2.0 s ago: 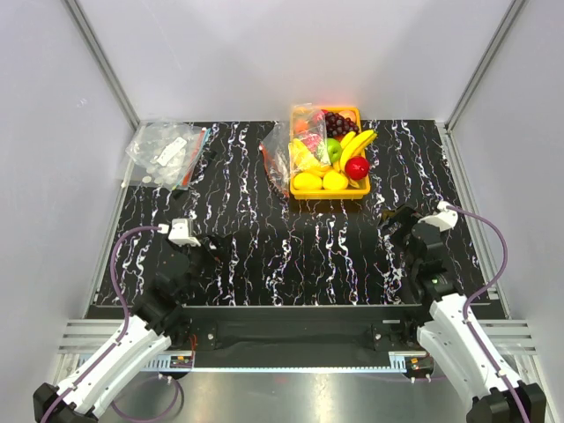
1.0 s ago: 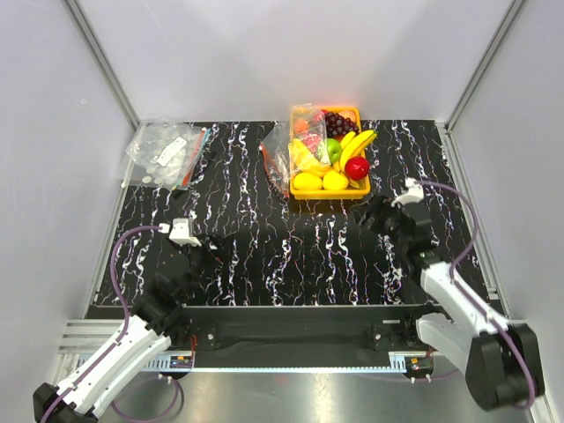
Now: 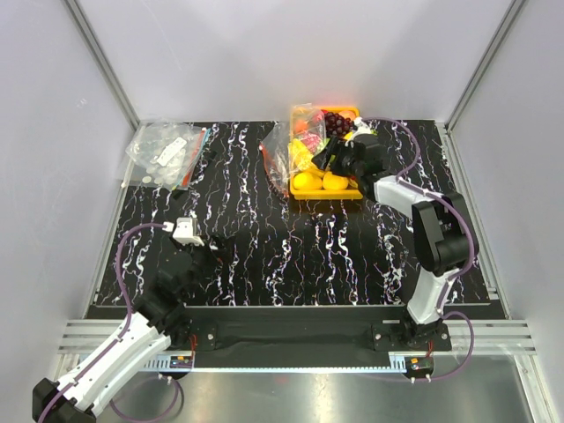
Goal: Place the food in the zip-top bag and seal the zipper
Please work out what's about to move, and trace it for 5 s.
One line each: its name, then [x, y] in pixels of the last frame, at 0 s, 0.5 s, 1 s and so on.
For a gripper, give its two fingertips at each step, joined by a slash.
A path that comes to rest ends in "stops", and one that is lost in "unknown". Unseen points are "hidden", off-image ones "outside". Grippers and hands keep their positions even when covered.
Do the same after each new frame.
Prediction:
clear zip-top bag with orange zipper: [293, 148] [286, 147] [284, 146] [284, 146] [281, 149] [274, 168] [266, 206] [266, 224] [266, 223] [268, 223] [275, 225]
robot's left gripper: [206, 236]/[234, 236] [206, 236]/[234, 235] [206, 236]/[234, 235] [206, 236]/[234, 236] [207, 236]/[234, 236] [206, 234]/[234, 234] [200, 231]/[227, 231] [204, 235]/[232, 236] [211, 235]/[239, 238] [221, 237]/[248, 241] [240, 240]/[265, 251]
robot's right gripper: [314, 160]/[329, 164] [305, 163]/[305, 163] [293, 152]/[308, 150] [291, 132]/[316, 132] [300, 138]/[300, 138] [291, 142]/[291, 142] [275, 196]/[278, 194] [286, 205]/[308, 198] [291, 237]/[310, 230] [293, 244]/[309, 241] [302, 243]/[302, 243]

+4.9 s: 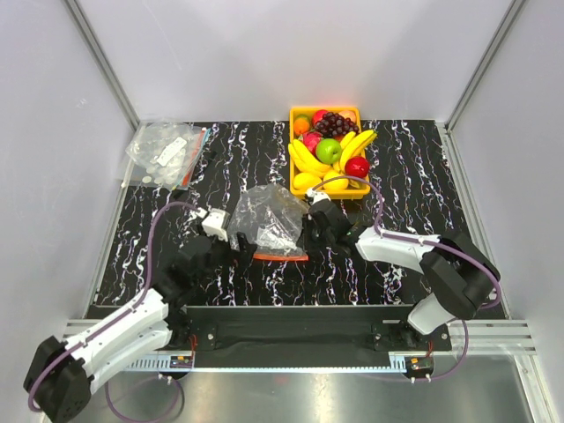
clear zip-top bag with orange zipper: [270, 223] [289, 231] [290, 232] [292, 233] [289, 233] [283, 236] [269, 254] [275, 256] [278, 261] [275, 245] [271, 228]
robot's left gripper: [230, 237]/[256, 244] [260, 243]/[283, 264] [296, 241]/[308, 268] [290, 254]/[297, 278] [290, 261]/[291, 265] [287, 257]/[287, 257] [282, 271]/[282, 271] [288, 277]/[288, 277] [285, 268]/[285, 268] [281, 248]/[281, 248] [270, 231]/[270, 231]
robot's right gripper: [298, 243]/[298, 243] [322, 245]/[322, 245] [327, 247]/[327, 247] [328, 248]/[328, 248] [325, 247]/[325, 247] [318, 241]/[321, 241] [294, 229]/[305, 228] [281, 210]/[289, 209] [274, 249]/[277, 249] [264, 215]/[274, 214] [303, 194]/[326, 194]

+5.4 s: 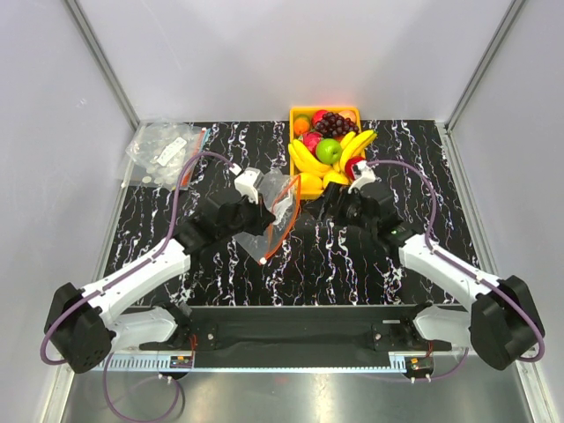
clear zip-top bag with orange zipper: [269, 215] [269, 212] [269, 210] [269, 211] [269, 214] [267, 215] [255, 214] [248, 211] stops
robot's left gripper: [275, 217]/[275, 217] [277, 216]/[277, 216] [258, 203]/[258, 203] [245, 200]/[261, 203] [249, 196]/[281, 205] [249, 201]/[263, 204] [247, 206]/[247, 206] [239, 201]/[239, 201] [243, 197]/[243, 197] stops
robot's right gripper: [305, 207]/[326, 209] [281, 210]/[303, 211] [304, 210]/[311, 212] [303, 211]/[305, 212] [299, 206]/[300, 206] [299, 207]/[299, 207] [281, 211]/[285, 211] [279, 197]/[303, 196] [300, 167]/[328, 171] [301, 166]/[326, 177] [296, 173]/[318, 185]

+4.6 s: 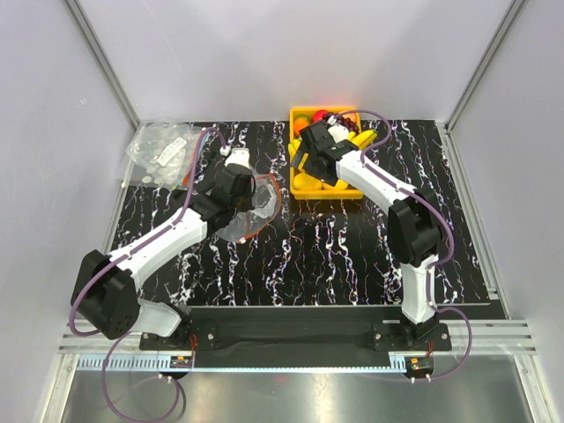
clear zip-top bag with orange zipper: [249, 209] [249, 207] [249, 206] [249, 207] [254, 204] [256, 203] [260, 202] [263, 201] [257, 204] stops
yellow mango: [308, 182] [307, 180] [307, 181] [308, 181] [300, 184] [289, 196] [275, 201] [262, 202] [252, 205] stops
robot's left gripper: [245, 196]/[245, 196] [245, 196]/[245, 196] [244, 195]/[244, 195] [244, 196]/[244, 196] [253, 189]/[253, 189] [261, 190]/[261, 190] [270, 186]/[270, 186] [267, 185]/[267, 185] [258, 192]/[258, 192] stops
robot's right gripper: [299, 167]/[324, 179] [296, 173]/[316, 184] [301, 175]/[314, 182] [303, 171]/[316, 178] [301, 181]/[312, 185] [293, 184]/[303, 185] [280, 195]/[288, 196] [289, 187]/[300, 187] [328, 173]/[356, 178] [347, 159]/[375, 164] [350, 162]/[371, 166]

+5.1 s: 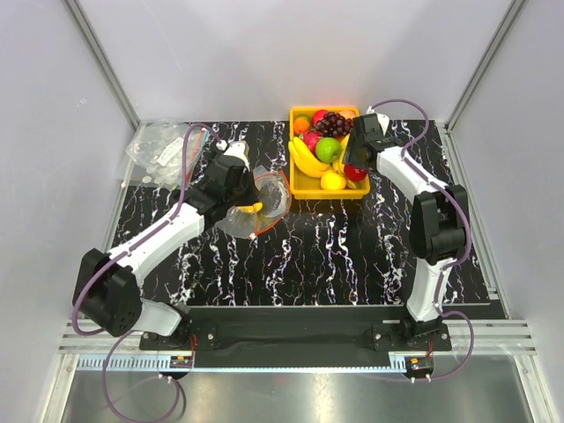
yellow mango: [248, 205] [249, 205] [250, 205] [252, 206] [252, 207] [246, 207] [239, 207] [237, 208] stops
red apple: [356, 169] [340, 170] [306, 178] [278, 200] [273, 208] [267, 205] [260, 206] [257, 207] stops
robot's left gripper: [258, 192]/[258, 192] [258, 192]/[258, 192] [265, 193]/[265, 193] [263, 186]/[263, 186] [262, 186]/[262, 186] [258, 187]/[258, 187] [247, 185]/[247, 185] stops
robot's right gripper: [351, 162]/[369, 166] [346, 158]/[365, 163] [295, 177]/[311, 176] [270, 190]/[292, 188] [286, 179]/[311, 178] [317, 160]/[344, 163] [314, 167]/[340, 165] [300, 155]/[321, 146] [299, 169]/[315, 160] [301, 167]/[311, 162] [298, 147]/[306, 144]

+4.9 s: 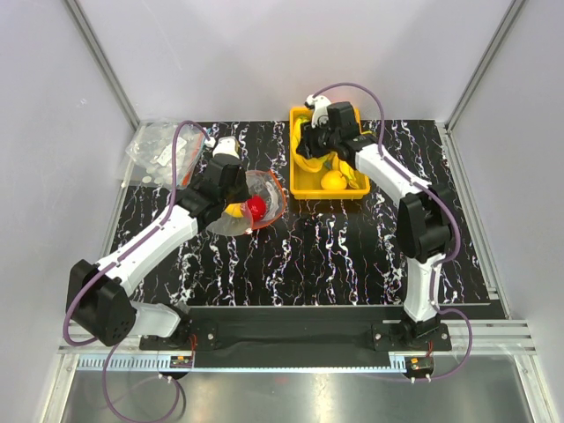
clear zip-top bag with orange zipper: [248, 204] [246, 204] [245, 206] [258, 203] [261, 191] [267, 191] [280, 190] [280, 211] [280, 220] [281, 209] [283, 206]
yellow mango: [235, 209] [235, 209] [234, 208] [242, 205] [248, 191] hidden [283, 165] hidden hidden hidden [279, 207]
red apple: [254, 208] [252, 208] [251, 209] [268, 208] hidden [280, 204] hidden [283, 226] [284, 223] hidden hidden
yellow banana bunch: [308, 148] [320, 151] [312, 158] [285, 161] [282, 177] [277, 192] [281, 198] [292, 198] [299, 205] stops
green apple: hidden [261, 171] [255, 166] [249, 159] [242, 149] hidden hidden [238, 154] [237, 151] hidden [235, 152]
robot's left gripper: [246, 187]/[246, 187] [247, 188]/[247, 188] [249, 192]/[249, 192] [259, 184]/[259, 184] [262, 166]/[262, 166] [270, 167]/[270, 167] [281, 176]/[281, 176] [282, 189]/[282, 189] [283, 202]/[283, 202] [290, 186]/[290, 186] [293, 184]/[293, 184]
robot's right gripper: [298, 151]/[306, 148] [308, 143]/[316, 143] [307, 159]/[313, 158] [283, 164]/[284, 162] [283, 178]/[283, 178] [276, 188]/[278, 191] [275, 197]/[280, 198] [290, 203]/[295, 204] [297, 203]/[301, 204] stops

